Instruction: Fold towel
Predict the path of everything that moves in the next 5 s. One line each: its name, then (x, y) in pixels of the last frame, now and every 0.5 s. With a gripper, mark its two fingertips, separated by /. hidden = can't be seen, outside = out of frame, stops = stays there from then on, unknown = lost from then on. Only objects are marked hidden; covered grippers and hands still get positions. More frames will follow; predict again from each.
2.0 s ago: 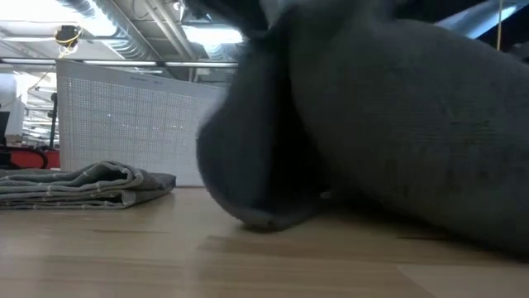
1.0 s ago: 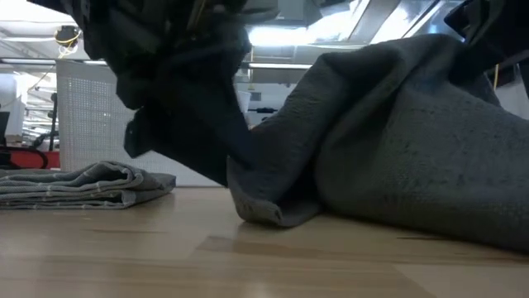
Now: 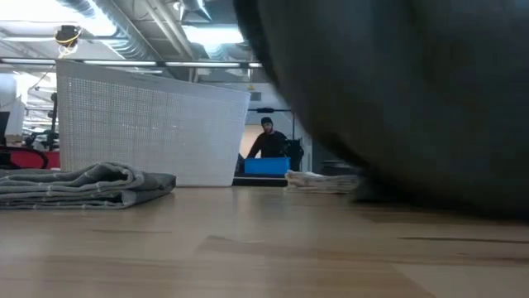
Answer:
dark gray towel: (405, 95) (377, 95) (349, 95) (321, 95) (313, 101) (290, 103) (285, 132) (273, 166) (264, 184) stops
robot's left gripper: outside outside outside outside outside outside outside (109, 99)/(109, 100) stops
robot's right gripper: outside outside outside outside outside outside (399, 81)/(398, 81) (463, 154)/(456, 154) outside outside/(512, 198) (520, 238)/(478, 210)

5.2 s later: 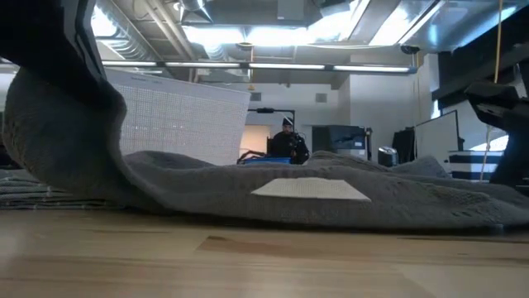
dark gray towel: (264, 189) (270, 173) (293, 115) (316, 102) (303, 99) (269, 100) (292, 102) (312, 100) (315, 88) (304, 92) (310, 95)
robot's left gripper: (110, 103)/(110, 104) (108, 79)/(108, 80) outside outside outside outside outside outside outside outside outside
robot's right gripper: (509, 234)/(484, 217) (520, 140)/(517, 139) outside outside outside outside outside outside outside outside outside

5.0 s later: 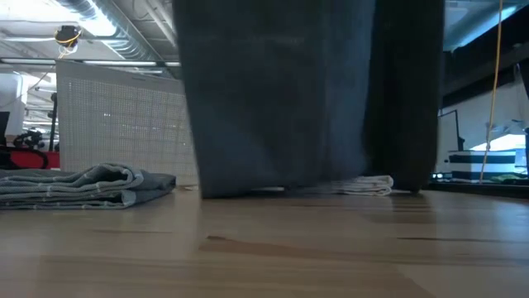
dark gray towel: (310, 95) (306, 106) (271, 118) (264, 128) (264, 146) (266, 162) (273, 217) (273, 223) (273, 223) (261, 209) (275, 125)
robot's left gripper: outside outside outside outside outside outside (128, 159)/(128, 159) (123, 166)/(123, 166) (124, 165)/(124, 165) (96, 134)/(95, 134) outside

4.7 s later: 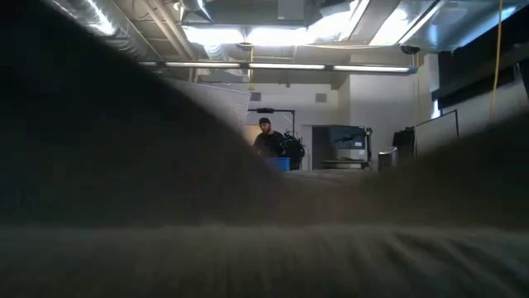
dark gray towel: (256, 203) (277, 108) (264, 149) (264, 174) (278, 181) (291, 189) (298, 184) (306, 180) (306, 186) (306, 189) (304, 195)
robot's left gripper: outside outside outside (195, 31)/(195, 31) (199, 100)/(199, 100) (201, 141)/(201, 141) (219, 125)/(219, 126) (219, 122)/(219, 122) (202, 141)/(202, 142) (215, 142)/(215, 142) (211, 146)/(215, 154)
robot's right gripper: outside outside outside outside (448, 105)/(448, 105) (438, 125)/(438, 125) (445, 106)/(446, 106) (460, 115)/(460, 115) (447, 130)/(447, 130) (451, 144)/(451, 143) (447, 149)/(455, 139)

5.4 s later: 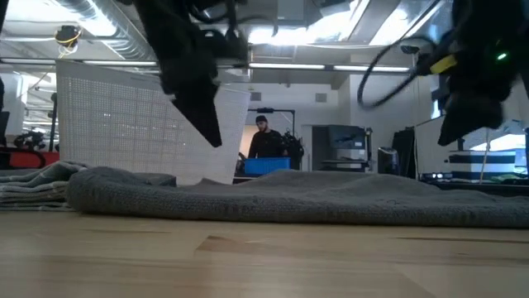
dark gray towel: (302, 201) (298, 203) (284, 219) (273, 232) (273, 232) (273, 232) (272, 232) (271, 234) (270, 235) (274, 228) (286, 208)
folded gray checked towel: (79, 187) (79, 187) (69, 186) (62, 185) stops
robot's left gripper: (217, 140)/(219, 143) (174, 215)/(161, 221) (73, 234)/(24, 231) (176, 131)/(160, 113) (271, 88)/(258, 63) outside outside outside outside outside outside
robot's right gripper: (443, 143)/(447, 130) outside outside outside (496, 112)/(458, 133) outside outside outside outside outside outside

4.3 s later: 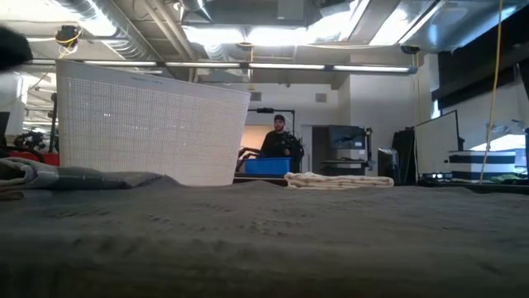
dark gray towel: (269, 236) (281, 216) (293, 196) (306, 176) (311, 185) (316, 194) (312, 194) (307, 195) stops
folded gray checked towel: (62, 185) (61, 185) (59, 185) (58, 185) (58, 185) (58, 185) (54, 186) (51, 186) stops
robot's left gripper: outside outside (138, 74)/(138, 75) (159, 138)/(159, 139) (170, 171)/(170, 172) (186, 157)/(186, 168) (194, 181)/(189, 185) (166, 195)/(158, 200) (295, 114)/(298, 106) (315, 177)/(321, 180) (317, 179)/(323, 183)
robot's right gripper: outside outside outside (515, 136)/(515, 135) (485, 180)/(485, 180) (477, 169)/(475, 149) (443, 172)/(433, 158) (509, 204)/(476, 190) (474, 114)/(476, 124) (524, 187)/outside (484, 195)/(509, 216)

